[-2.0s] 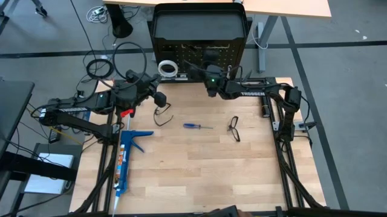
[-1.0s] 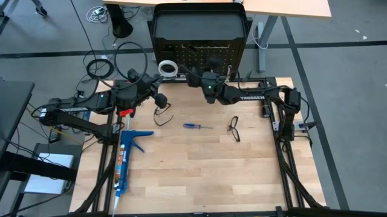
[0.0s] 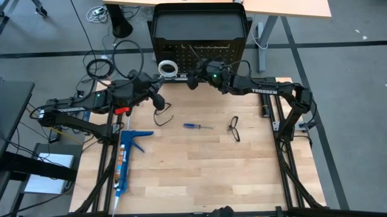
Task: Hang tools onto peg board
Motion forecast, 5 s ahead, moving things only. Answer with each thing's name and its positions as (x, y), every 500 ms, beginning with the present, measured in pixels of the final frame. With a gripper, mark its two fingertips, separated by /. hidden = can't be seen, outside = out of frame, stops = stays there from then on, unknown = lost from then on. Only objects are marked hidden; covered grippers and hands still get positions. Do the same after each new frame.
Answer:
small dark tool: (191, 48) (191, 48) (191, 48) (191, 48) (191, 48) (191, 48) (190, 49) (189, 49) (195, 71) (202, 96) (206, 112)
robot's left gripper: (164, 79)/(165, 79) (164, 78)/(165, 79) (164, 79)/(165, 79) (164, 79)/(165, 79) (164, 79)/(165, 79) (164, 79)/(165, 79) (164, 79)/(165, 79) (164, 78)/(164, 78) (159, 73)/(159, 74) (150, 67)/(151, 67) (163, 74)/(163, 74)
robot's right gripper: (189, 67)/(196, 61) (192, 58)/(203, 51) (189, 56)/(199, 50) (190, 53)/(200, 48) (190, 52)/(199, 47) (191, 53)/(198, 48) (192, 52)/(196, 50) (190, 52)/(194, 50) (192, 56)/(196, 53) (207, 102)/(210, 98) (214, 118)/(217, 116)

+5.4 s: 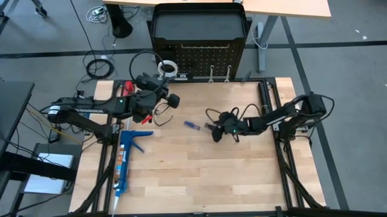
robot's left gripper: (169, 77)/(170, 78) (175, 86)/(176, 87) (173, 99)/(174, 99) (155, 85)/(159, 86) (157, 75)/(165, 76) (163, 70)/(170, 71) (161, 72)/(168, 73) (157, 72)/(163, 73) (158, 69)/(163, 70) (162, 68)/(163, 69) (164, 69)/(165, 69)
robot's right gripper: (209, 127)/(214, 122) (213, 126)/(216, 120) (211, 115)/(215, 109) (211, 114)/(214, 107) stops

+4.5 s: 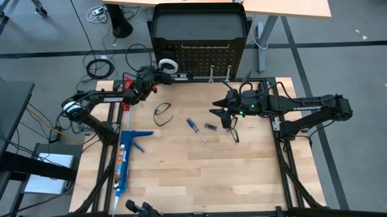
white tape roll: (168, 66) (169, 67) (169, 67) (168, 67) (169, 70) (170, 77) (188, 116) (178, 137) (176, 147) (174, 154) (173, 155)
robot's left gripper: (162, 68)/(163, 69) (164, 69)/(165, 69) (163, 69)/(164, 69) (161, 68)/(162, 68) (162, 71)/(162, 71) (162, 77)/(163, 77) (182, 110)/(183, 110) (174, 131)/(174, 132) (170, 145)/(170, 146) (169, 140)/(172, 145) (170, 133)/(176, 141)
robot's right gripper: (209, 111)/(212, 104) (209, 111)/(212, 104) (209, 111)/(212, 104) (209, 111)/(212, 104) (209, 112)/(212, 105) (209, 112)/(212, 105) (209, 95)/(213, 88) stops

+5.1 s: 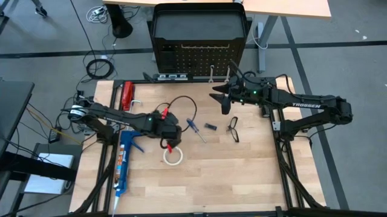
robot's left gripper: (169, 126)/(175, 133) (151, 100)/(158, 104) (158, 102)/(164, 102) (153, 94)/(156, 90) (149, 88)/(150, 81) (155, 83)/(155, 75) (155, 82)/(155, 75) (155, 79)/(155, 71) (156, 80)/(157, 72) (161, 79)/(162, 73) (160, 79)/(161, 75)
robot's right gripper: (209, 95)/(213, 88) (209, 101)/(211, 95) (209, 105)/(211, 99) stops

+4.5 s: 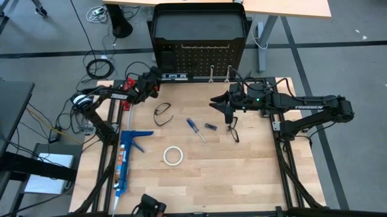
black and silver spirit level: (173, 77) (174, 77) (175, 78) (175, 78) (175, 76) (179, 87) (185, 108) (189, 122) (192, 129) (194, 137) (195, 140)
robot's left gripper: (161, 79)/(162, 73) (160, 79)/(161, 75) (161, 75)/(161, 74) (163, 75)/(163, 74) (163, 73)/(163, 72) (164, 76)/(165, 75) (172, 92)/(173, 91) (179, 111)/(180, 111) (177, 119)/(181, 119) (179, 115)/(184, 116) (185, 95)/(189, 98)
robot's right gripper: (209, 105)/(211, 100) (209, 104)/(211, 100) (209, 104)/(211, 100) (209, 104)/(211, 100) (209, 104)/(211, 100) (209, 104)/(211, 99) (210, 97)/(212, 92) (211, 97)/(212, 92) (211, 98)/(213, 93) (217, 93)/(218, 87) (217, 81)/(222, 76)

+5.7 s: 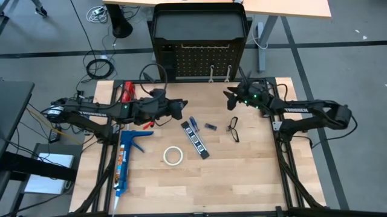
robot's right gripper: (223, 91)/(227, 88) (225, 89)/(231, 86) (222, 82)/(228, 79) (223, 79)/(232, 77) (221, 78)/(230, 76) (220, 76)/(228, 74) (222, 77)/(230, 74) (229, 85)/(235, 83) (224, 83)/(230, 80) stops

